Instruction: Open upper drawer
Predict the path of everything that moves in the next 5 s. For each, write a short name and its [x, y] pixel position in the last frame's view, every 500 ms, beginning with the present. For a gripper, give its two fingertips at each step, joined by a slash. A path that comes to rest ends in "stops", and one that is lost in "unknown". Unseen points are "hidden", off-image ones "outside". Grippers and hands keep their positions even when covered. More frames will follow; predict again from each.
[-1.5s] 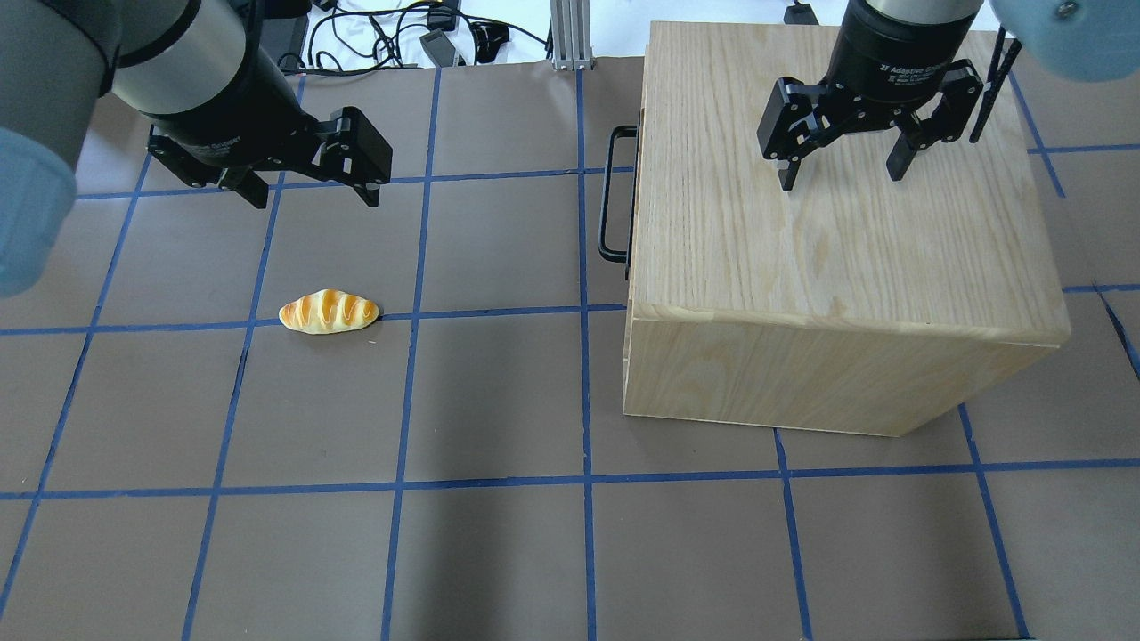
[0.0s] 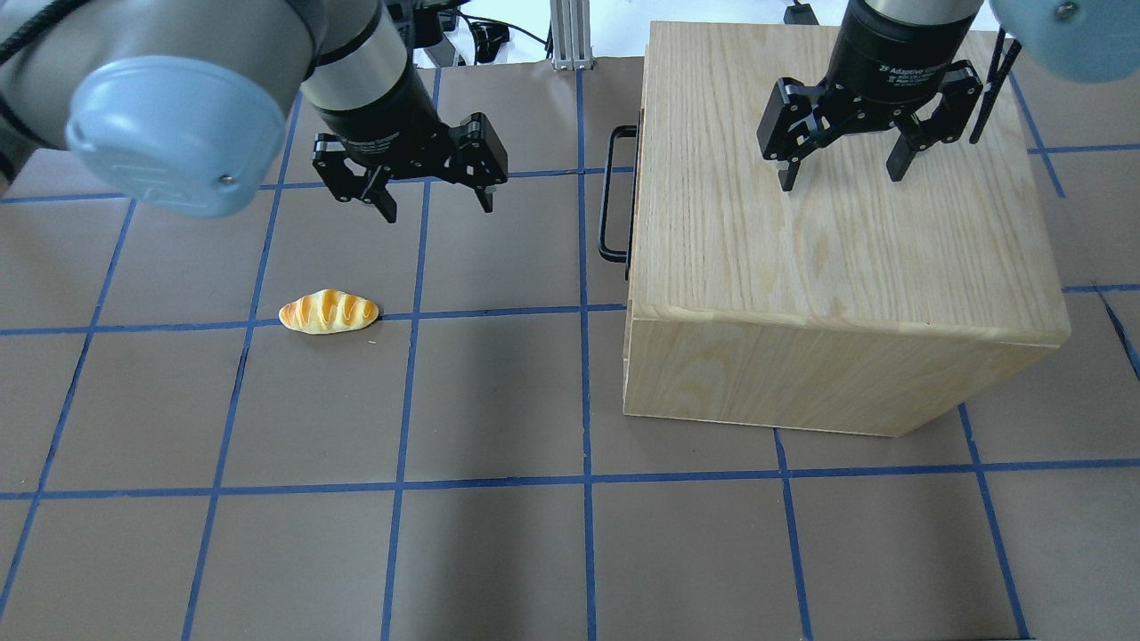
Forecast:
wooden drawer with black handle: [737, 201] [737, 201] [737, 201] [737, 201] [676, 200] [614, 199] [552, 198] stops
robot's left gripper: [398, 215]/[486, 206] [504, 216]/[585, 200] [536, 211]/[613, 200] [543, 218]/[617, 212] [505, 227]/[578, 220] [430, 221]/[503, 212] [364, 215]/[435, 203] [323, 196]/[403, 183] [240, 209]/[340, 198] [210, 235]/[317, 227] [214, 222]/[319, 215]

